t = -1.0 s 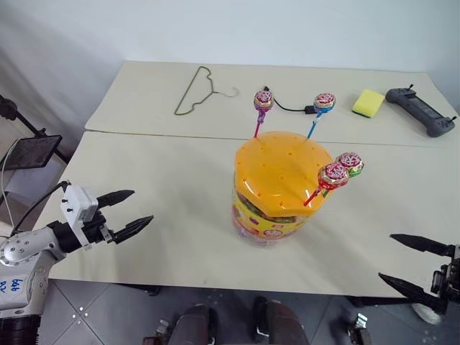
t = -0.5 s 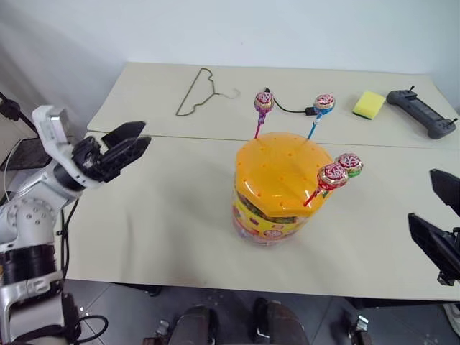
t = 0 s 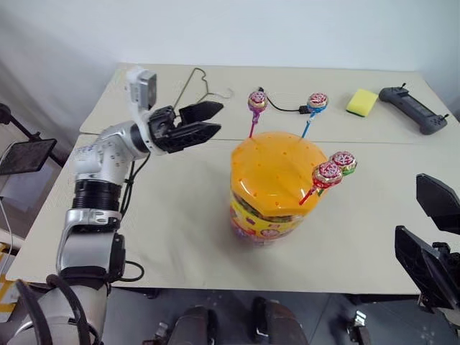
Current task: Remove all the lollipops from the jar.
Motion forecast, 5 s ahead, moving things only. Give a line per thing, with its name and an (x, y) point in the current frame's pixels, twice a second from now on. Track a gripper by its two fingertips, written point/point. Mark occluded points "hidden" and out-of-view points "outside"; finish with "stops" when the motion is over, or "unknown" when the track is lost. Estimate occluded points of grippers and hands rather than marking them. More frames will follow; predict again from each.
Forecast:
purple lollipop: (256, 112) (253, 112) (211, 129) (142, 158) (106, 218) (108, 220) (100, 223) stops
green lollipop: (338, 171) (337, 170) (336, 171) (335, 173) (340, 175) (336, 173) (327, 170) (328, 166) (325, 164) (325, 162) (334, 160)
blue lollipop: (314, 113) (312, 112) (311, 112) (309, 112) (313, 113) (309, 112) (299, 110) (297, 109) stops
red lollipop: (321, 181) (320, 181) (319, 181) (317, 182) (321, 183) (316, 180) (309, 179) (310, 176) stops
left gripper: (224, 106)/(221, 127) (246, 109)/(250, 125) (211, 129)/(213, 136) (143, 158)/(144, 161) (109, 217)/(109, 219) (128, 160)/(133, 181) (152, 150)/(150, 181) (171, 160)/(166, 192) (183, 165)/(176, 198) (183, 160)/(177, 193) (185, 156)/(180, 188)
right gripper: (418, 175)/(397, 226) (421, 194)/(394, 237) (402, 201)/(385, 250) (370, 208)/(369, 272) (339, 219)/(350, 285) (358, 183)/(351, 228) (352, 169)/(340, 203) (334, 168)/(323, 194) (321, 169)/(312, 191) (317, 167)/(308, 189) (316, 173)/(313, 178)

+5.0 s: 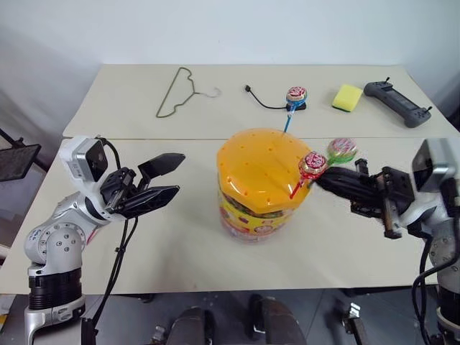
green lollipop: (334, 160) (389, 161) (373, 210) (373, 232) (371, 231) (367, 228) (369, 229) (372, 231) (364, 224) (372, 231) (371, 230)
blue lollipop: (294, 107) (295, 107) (292, 107) (296, 108) (294, 107) (289, 107) (323, 128) (402, 180) (386, 215) (369, 197) (365, 197)
red lollipop: (309, 173) (311, 174) (308, 173) (312, 174) (310, 173) (304, 173) (309, 175) (315, 178) (296, 171) (310, 173) (317, 161)
left gripper: (185, 156)/(180, 188) (199, 162)/(190, 204) (197, 166)/(191, 210) (166, 143)/(164, 174) (162, 137)/(161, 165) (167, 131)/(166, 158) (174, 141)/(172, 171) (191, 170)/(185, 212) (194, 169)/(188, 211) (165, 139)/(153, 177) (169, 148)/(156, 185)
right gripper: (316, 173)/(313, 178) (381, 170)/(381, 172) (384, 204)/(375, 216) (336, 139)/(327, 164) (308, 123)/(303, 150) (282, 111)/(276, 129) (309, 133)/(307, 139) (392, 183)/(392, 185) (394, 204)/(383, 216) (334, 164)/(333, 208) (315, 160)/(313, 190)

